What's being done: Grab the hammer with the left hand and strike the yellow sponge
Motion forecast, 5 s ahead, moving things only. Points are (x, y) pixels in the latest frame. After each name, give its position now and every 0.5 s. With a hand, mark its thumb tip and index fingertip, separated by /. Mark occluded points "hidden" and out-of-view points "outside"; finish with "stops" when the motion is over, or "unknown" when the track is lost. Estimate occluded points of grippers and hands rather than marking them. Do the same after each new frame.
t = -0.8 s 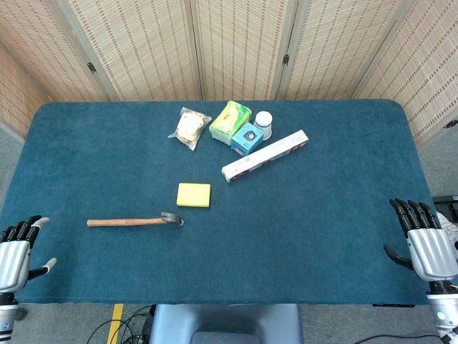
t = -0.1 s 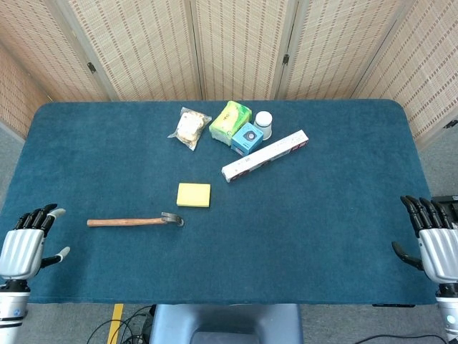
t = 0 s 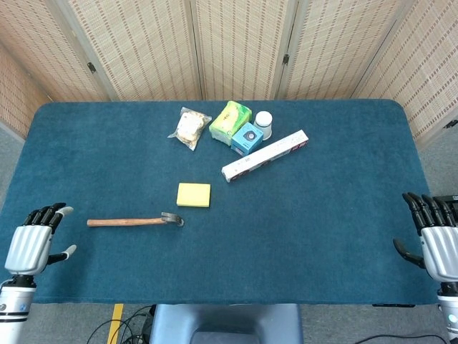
wooden-handled claw hammer: (137, 221) (137, 221) (137, 221) (137, 221) (137, 221) (137, 221) (137, 221) (133, 220) (128, 210) (134, 194) (145, 188)
left robot hand: (74, 247)/(72, 209) (109, 238)/(114, 201) (134, 235)/(140, 205) (148, 233)/(154, 210) (151, 231)/(157, 214) (150, 228)/(156, 216) (150, 226)/(154, 217) (149, 223)/(152, 215) (148, 213)/(150, 205) (153, 197)/(155, 189) (164, 194)/(167, 186)

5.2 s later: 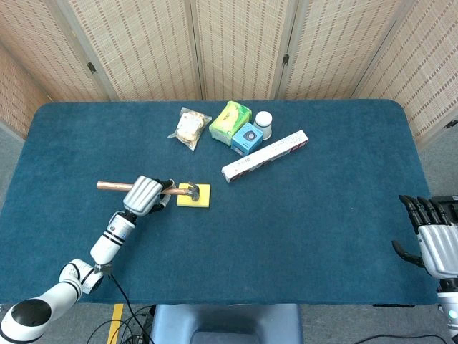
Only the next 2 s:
wooden-handled claw hammer: (150, 189) (147, 187) (146, 191) (139, 195) (143, 220)
left robot hand: (169, 196)/(172, 188) (166, 192)/(169, 185) (164, 196)/(167, 189) (158, 201)/(161, 194) (160, 227)/(165, 220)

